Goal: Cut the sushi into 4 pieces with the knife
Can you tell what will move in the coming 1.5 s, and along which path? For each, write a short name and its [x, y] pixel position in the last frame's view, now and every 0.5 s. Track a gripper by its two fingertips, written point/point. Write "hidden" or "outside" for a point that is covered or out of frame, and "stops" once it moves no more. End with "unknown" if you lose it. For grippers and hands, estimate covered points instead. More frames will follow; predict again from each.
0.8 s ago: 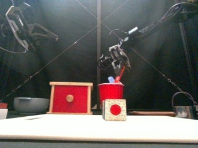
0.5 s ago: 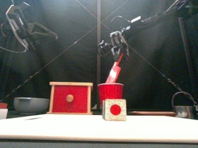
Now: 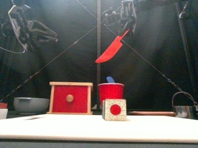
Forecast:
red plastic knife: [111, 49] [100, 46] [102, 63] [99, 64]
robot's left gripper: [53, 42]/[51, 31] [54, 39]/[51, 26] [65, 49]/[63, 38] [74, 59]/[73, 49]
robot's right gripper: [120, 33]/[120, 34] [121, 33]/[121, 33] [125, 49]/[125, 50] [125, 48]/[125, 49]

